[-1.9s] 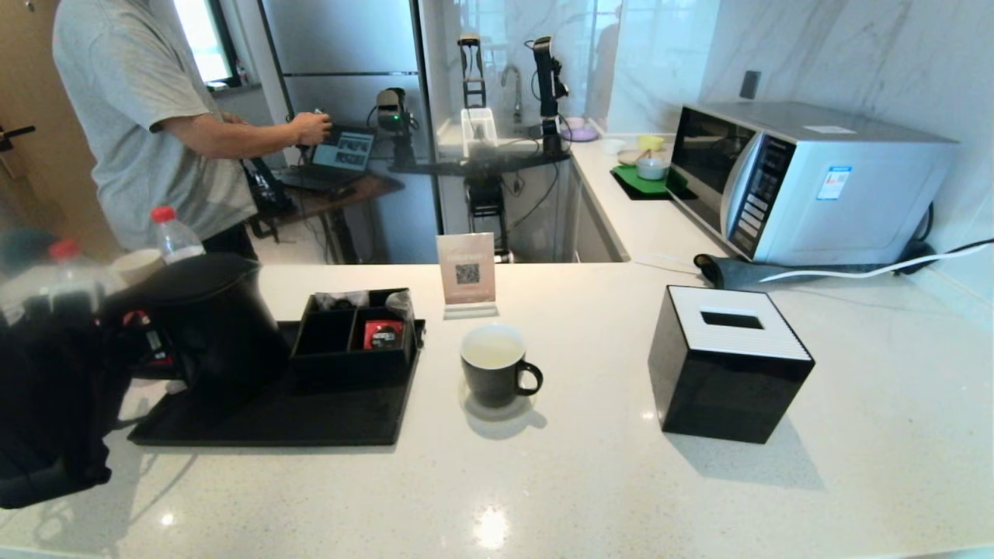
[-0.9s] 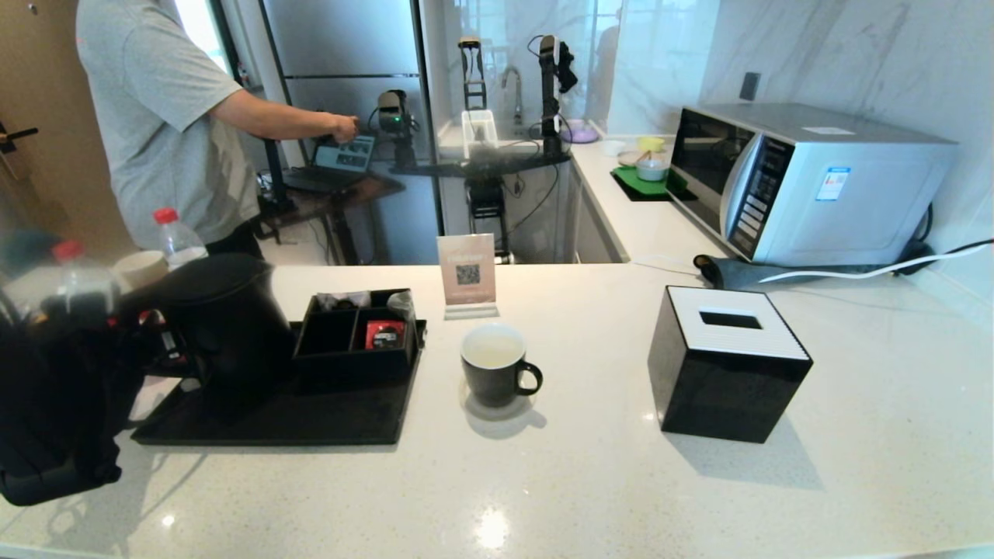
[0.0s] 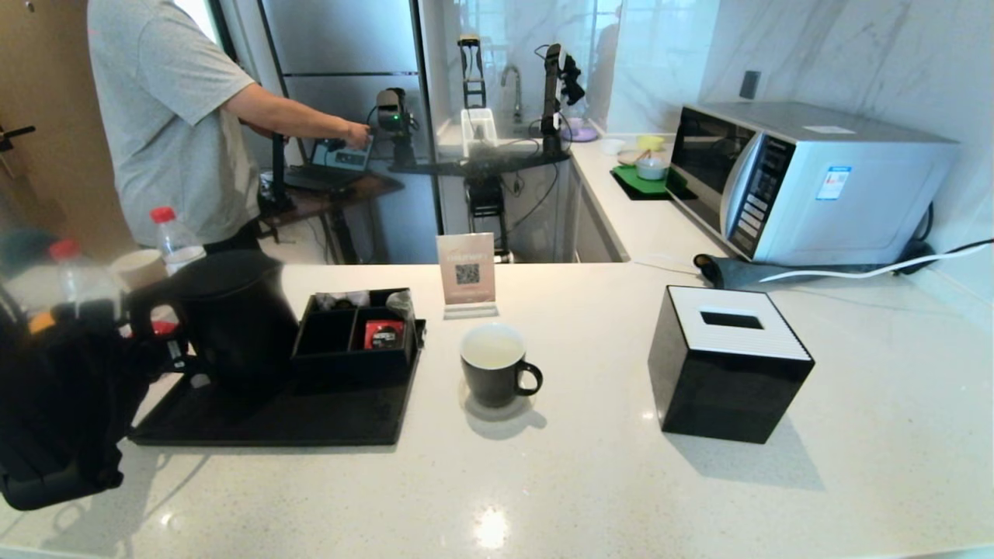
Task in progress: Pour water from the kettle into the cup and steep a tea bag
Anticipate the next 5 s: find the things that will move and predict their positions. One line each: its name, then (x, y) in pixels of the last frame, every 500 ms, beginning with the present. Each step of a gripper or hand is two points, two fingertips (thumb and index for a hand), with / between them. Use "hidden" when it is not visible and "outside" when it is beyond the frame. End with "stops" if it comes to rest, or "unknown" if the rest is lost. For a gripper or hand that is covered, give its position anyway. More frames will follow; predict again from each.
hand on the right: (367, 127)/(368, 141) (369, 129)/(372, 143) (372, 131)/(374, 145) (374, 133)/(376, 147) (376, 134)/(378, 148) (376, 129)/(378, 143) (367, 115)/(372, 127) (352, 104)/(358, 115) (330, 100)/(340, 111) (317, 105)/(326, 115) (314, 114)/(322, 123)
robot's left gripper: (121, 334)/(186, 321) (105, 339)/(183, 322) (76, 365)/(168, 345) (78, 377)/(122, 367) (103, 380)/(106, 379) (155, 373)/(158, 373) (170, 405)/(172, 405) (164, 442)/(166, 442) (145, 527)/(147, 527) outside outside

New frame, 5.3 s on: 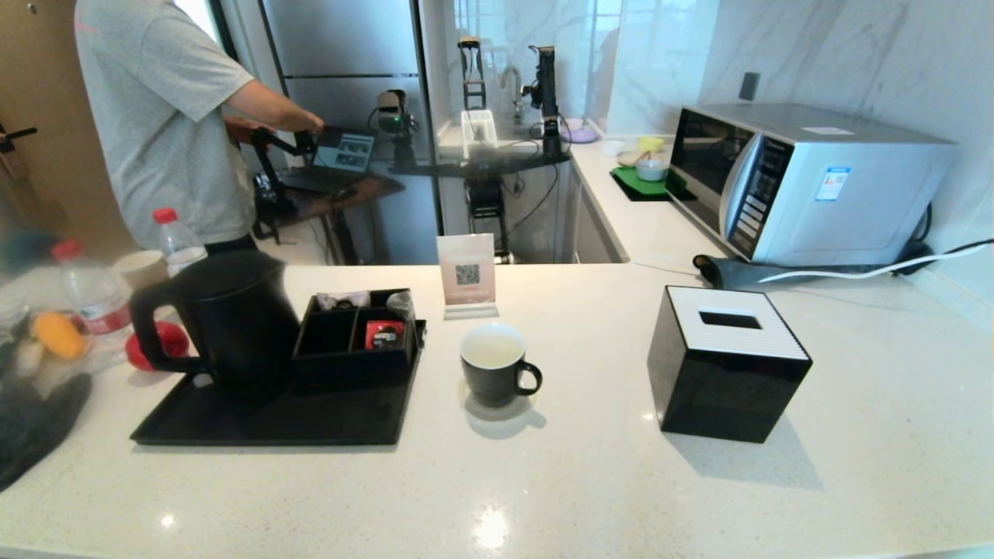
hand on the right: (315, 116)/(323, 126) (316, 115)/(324, 125) (316, 115)/(324, 124) (314, 115)/(322, 124) (315, 115)/(322, 124) (317, 115)/(324, 125) (321, 114)/(328, 126) (326, 113)/(332, 127) (318, 130)/(326, 142) stops
robot's left gripper: outside outside outside outside outside outside outside (44, 314)/(47, 314) (166, 243)/(217, 252) (263, 241)/(325, 252) (344, 258)/(402, 268)

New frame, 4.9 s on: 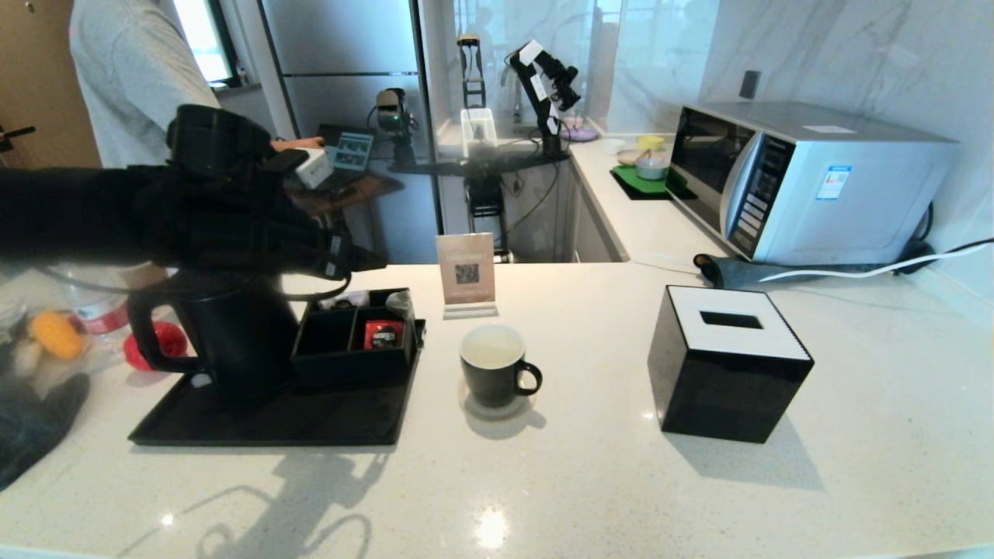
pyramid tea bag with teal tag: (399, 304) (399, 304) (399, 304) (399, 304) (399, 304) (399, 304) (399, 304) (398, 300) (393, 289) (388, 275) (373, 234)
hand on the right: (318, 138)/(323, 149) (322, 126)/(327, 138) (331, 112)/(334, 124) (347, 115)/(348, 126) (363, 121)/(357, 135) (368, 119)/(366, 132) (373, 117)/(372, 130) (375, 116)/(375, 129) (373, 116)/(374, 128) (370, 114)/(371, 127) (351, 109)/(349, 121)
robot's left gripper: (326, 249)/(385, 260) (369, 282)/(425, 294) (367, 290)/(424, 304) (375, 281)/(432, 297) (382, 287)/(436, 304) (381, 286)/(435, 303) (384, 288)/(432, 304) (406, 296)/(408, 297) (398, 292)/(400, 292) (386, 262)/(388, 263) (375, 221)/(378, 222)

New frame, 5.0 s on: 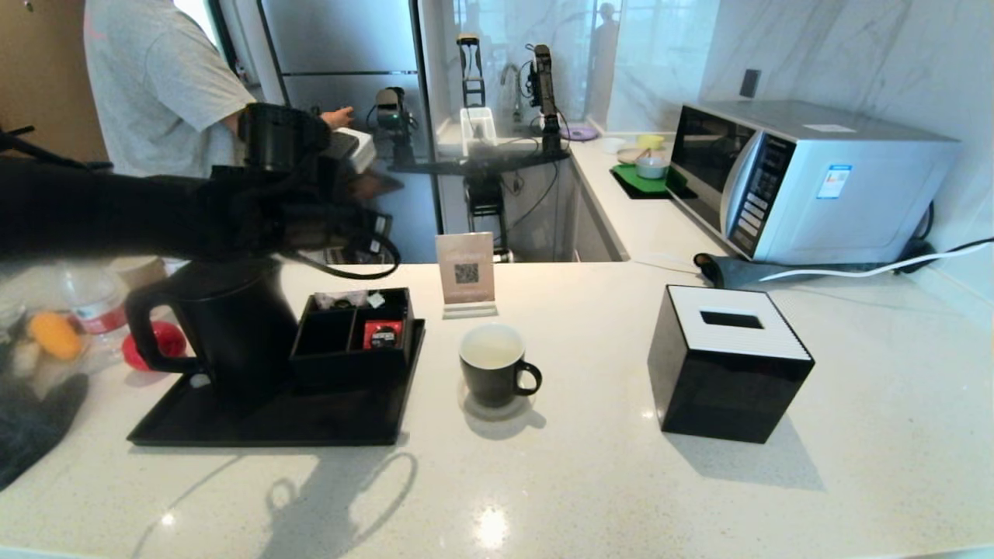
pyramid tea bag with teal tag: (373, 234) (353, 186) (363, 151) (382, 177) (401, 204) (414, 225) (417, 232) (420, 240) (437, 251) (458, 263) (462, 261)
hand on the right: (351, 109)/(349, 121) (332, 104)/(337, 116) outside outside (325, 100)/(331, 113) stops
robot's left gripper: (375, 221)/(378, 222) (345, 171)/(348, 172) (370, 125)/(373, 126) (392, 160)/(395, 160) (414, 181)/(417, 182) (438, 196)/(442, 197) (432, 201)/(436, 202) (443, 203)/(447, 204) (464, 219)/(467, 220) (477, 229)/(480, 230) (478, 232)/(482, 233)
robot's right gripper: outside outside outside outside outside outside outside outside (929, 255)/(930, 254) (655, 289)/(673, 251) (542, 364)/(569, 283)

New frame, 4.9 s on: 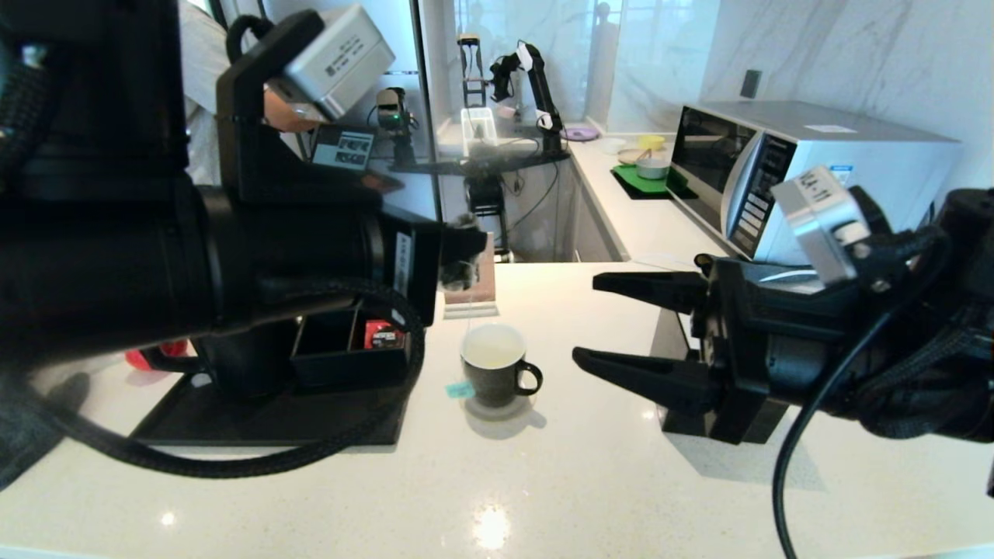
pyramid tea bag with teal tag: (461, 264) (463, 254) (461, 242) (459, 231) (458, 222) (458, 222) (460, 225) (461, 228) (462, 231) (474, 245) (496, 268)
hand on the right: (328, 104)/(334, 116) (329, 104)/(337, 115) (329, 101)/(337, 113) (329, 97)/(336, 110) (330, 95)/(336, 109) (331, 95)/(337, 109) (331, 95)/(337, 107) (330, 99)/(342, 109) (332, 106)/(348, 116) (339, 112)/(352, 125) (343, 116)/(354, 130)
robot's left gripper: (478, 231)/(482, 233) (481, 223)/(485, 224) (483, 201)/(487, 202) (479, 194)/(483, 194) (477, 193)/(481, 194) (478, 194)/(482, 195) (478, 197)/(482, 197) (479, 200)/(482, 201) (479, 202)/(483, 203) (492, 217)/(496, 218) (511, 232)/(514, 233)
robot's right gripper: (563, 349)/(588, 277) (488, 418)/(519, 312) (433, 422)/(470, 306) (395, 447)/(438, 320) (379, 448)/(426, 316) (385, 423)/(413, 344) (395, 399)/(396, 395) (397, 398)/(398, 394) (406, 385)/(407, 381) (454, 315)/(455, 312) (469, 274)/(470, 272)

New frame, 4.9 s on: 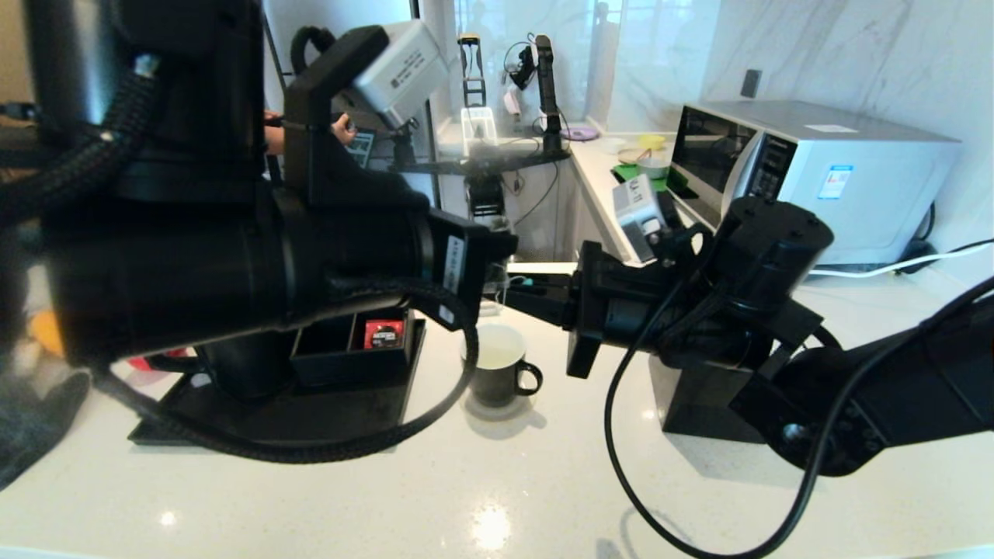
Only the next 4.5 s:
pyramid tea bag with teal tag: (494, 269) (507, 263) (521, 276) (531, 333) (546, 376) (563, 360) (556, 370) (571, 357) (583, 342) (572, 357)
robot's left gripper: (508, 235)/(512, 236) (522, 228)/(526, 228) (503, 224)/(547, 236) (483, 229)/(562, 254) (455, 227)/(544, 254) (442, 243)/(495, 258) (381, 251)/(383, 251) (273, 319)/(275, 319) (169, 406)/(171, 406) (90, 490)/(93, 490)
robot's right gripper: (469, 281)/(470, 278) (469, 257)/(470, 254) (474, 253)/(475, 251) (488, 244)/(490, 242) (504, 234)/(505, 232) (525, 223)/(526, 221) (545, 209)/(546, 207) (542, 216)/(543, 215) (541, 220)/(542, 218) (538, 225)/(539, 223)

